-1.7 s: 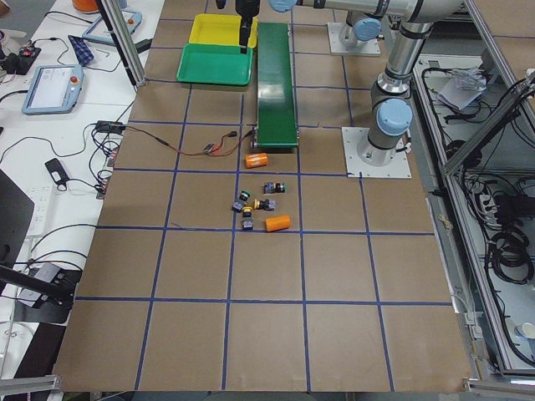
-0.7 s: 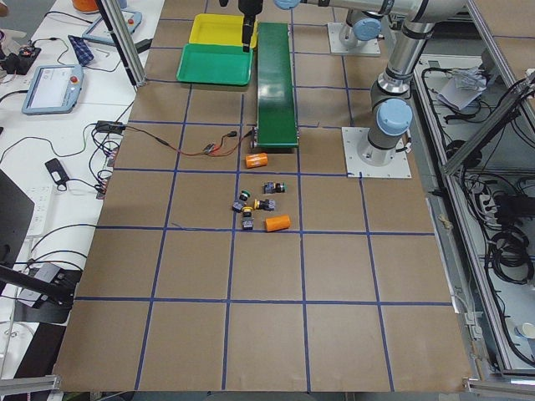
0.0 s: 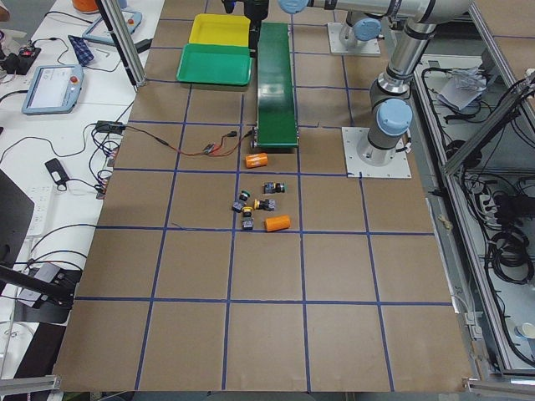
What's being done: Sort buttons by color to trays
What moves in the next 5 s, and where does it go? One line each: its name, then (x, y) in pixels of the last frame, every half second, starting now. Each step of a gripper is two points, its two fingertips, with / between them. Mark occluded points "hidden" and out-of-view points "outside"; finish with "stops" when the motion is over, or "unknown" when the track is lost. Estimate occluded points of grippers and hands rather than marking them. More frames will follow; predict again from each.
orange cylinder with white print: (257, 160) (257, 160) (257, 160) (257, 160) (257, 160) (257, 160) (257, 160) (257, 160) (257, 159) (258, 150) (259, 140)
robot's left gripper: (255, 61)/(257, 46) (266, 94)/(266, 77) (266, 134)/(262, 116) (260, 158)/(253, 141) (252, 166)/(245, 148) (252, 171)/(245, 154) (252, 173)/(245, 157) (252, 172)/(246, 157) (252, 171)/(247, 158) (251, 169)/(248, 159) (248, 161)/(245, 151)

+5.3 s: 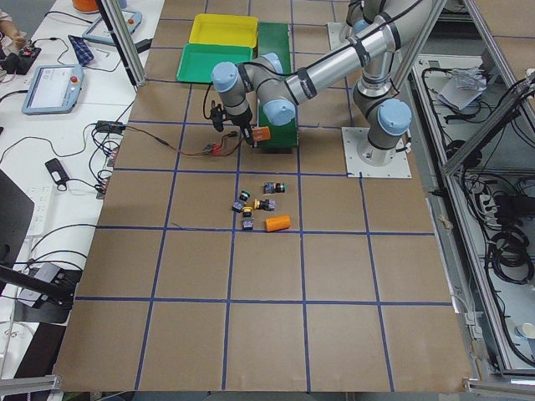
orange cylinder with white print: (259, 134) (264, 118) (269, 103) (273, 90) (274, 85) (275, 79) (275, 76) (275, 74) (276, 71) hidden hidden
green push button: (274, 188) (274, 188) (274, 188) (274, 188) (274, 188) (274, 188) (274, 188) (274, 188) (274, 188) (273, 174) (271, 149)
robot's left gripper: (252, 145)/(249, 135) (267, 113)/(260, 107) (277, 94)/(268, 91) (281, 98)/(269, 92) (272, 116)/(259, 104) (270, 152)/(261, 136) (276, 181)/(272, 162) (271, 193)/(271, 174) (272, 195)/(273, 182) (275, 187)/(274, 180) (269, 159)/(266, 153)

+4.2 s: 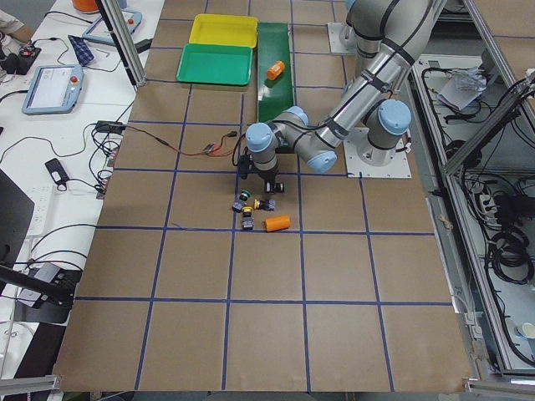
orange cylinder with white print: (276, 70) hidden hidden hidden hidden hidden hidden (275, 51) (275, 49) (275, 46) (275, 44)
green push button: (274, 188) (272, 163) (270, 138) (269, 113) (274, 110) hidden hidden hidden hidden hidden (277, 95)
robot's left gripper: (273, 192)/(273, 184) (274, 178)/(272, 171) (266, 143)/(262, 138) (269, 117)/(263, 114) (280, 111)/(274, 110) (283, 115)/(270, 111) (278, 146)/(266, 132) (253, 182)/(251, 164) (233, 196)/(229, 178) (240, 204)/(229, 187) (247, 203)/(236, 189)

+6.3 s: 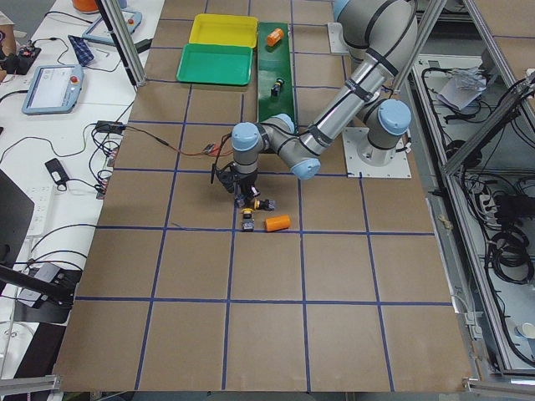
orange cylinder with white print: (275, 37) hidden hidden hidden hidden hidden hidden (277, 22) (276, 21) hidden hidden
green push button: (277, 87) hidden hidden hidden hidden hidden hidden (276, 68) (276, 65) (276, 62) (275, 59)
green push button: (242, 197) (251, 166) (260, 136) (268, 105) (275, 100) (276, 97) (276, 94) (276, 90) (276, 88) (276, 85) (275, 83)
robot's left gripper: (249, 200)/(245, 194) (251, 183)/(246, 178) (262, 138)/(255, 135) (274, 106)/(267, 105) (281, 104)/(269, 102) (277, 127)/(258, 119) (277, 160)/(267, 144) (275, 192)/(274, 174) (270, 207)/(271, 189) (268, 210)/(270, 193) (269, 206)/(270, 196)
robot's right gripper: outside outside outside outside outside (276, 2)/outside (276, 11)/(292, 5) (266, 25)/(284, 21) (266, 35)/(284, 30) (266, 42)/(285, 39) (265, 53)/(283, 51)

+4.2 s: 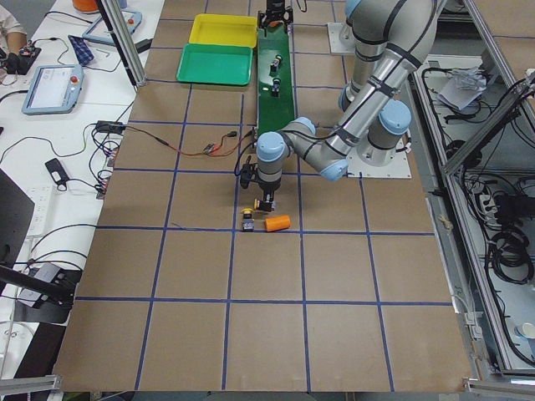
orange cylinder with white print: (276, 20) hidden hidden hidden (287, 13) stops
green push button: (276, 63) (275, 61) (275, 58) (275, 57) (274, 55) (272, 50) (270, 46) (268, 41) (255, 43) (240, 45) (236, 50)
green push button: (276, 87) (275, 84) (275, 82) (275, 79) (275, 76) hidden hidden hidden hidden (274, 61) (274, 59)
yellow push button: (264, 205) (265, 203) (265, 201) (263, 179) (262, 160) hidden hidden hidden hidden (270, 102) (270, 100)
robot's left gripper: (268, 210)/(270, 191) (269, 208)/(270, 196) (269, 204)/(269, 195) (264, 184)/(261, 176) (271, 145)/(265, 139) (275, 115)/(267, 112) (277, 111)/(267, 108) (273, 137)/(257, 125) (272, 176)/(260, 158) (278, 210)/(274, 188) (279, 228)/(275, 206)
robot's right gripper: (266, 38)/(285, 35) (267, 45)/(285, 42) (264, 57)/(282, 55) (265, 56)/(283, 54) (269, 50)/(287, 47) (267, 48)/(285, 44) (268, 52)/(284, 49) (266, 47)/(272, 46) (250, 36)/(256, 35) (234, 47)/(241, 47) (235, 54)/(241, 53)

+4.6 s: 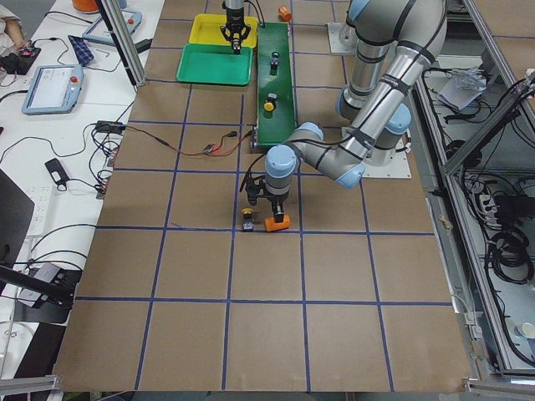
green push button: (237, 46) (236, 51) (236, 57) (236, 61) stops
green push button: (274, 61) (274, 59) (274, 56) (274, 54) (273, 51) (273, 49) (272, 44) (270, 40) (266, 37) (246, 42) (227, 48)
yellow push button: (270, 102) (270, 99) (270, 96) (270, 93) (270, 90) hidden hidden hidden hidden hidden (269, 73)
plain orange cylinder: (278, 223) (277, 221) (276, 218) (273, 212) (265, 186) (258, 145) (264, 131) (272, 119) (278, 108) (278, 105) (277, 102)
robot's left gripper: (277, 217)/(274, 195) (280, 230)/(276, 208) (279, 227)/(277, 215) (277, 219)/(274, 207) (269, 190)/(264, 180) (264, 151)/(257, 143) (272, 122)/(263, 117) (281, 115)/(270, 111) (273, 129)/(255, 118) (262, 165)/(244, 151) (265, 211)/(243, 200)
robot's right gripper: (234, 50)/(240, 49) (234, 54)/(243, 53) (237, 44)/(255, 42) (265, 46)/(283, 42) (268, 49)/(285, 44) (267, 49)/(285, 44) (267, 50)/(284, 45) (273, 50)/(280, 47) (265, 43)/(271, 41) (243, 41)/(249, 39) (223, 54)/(229, 53)

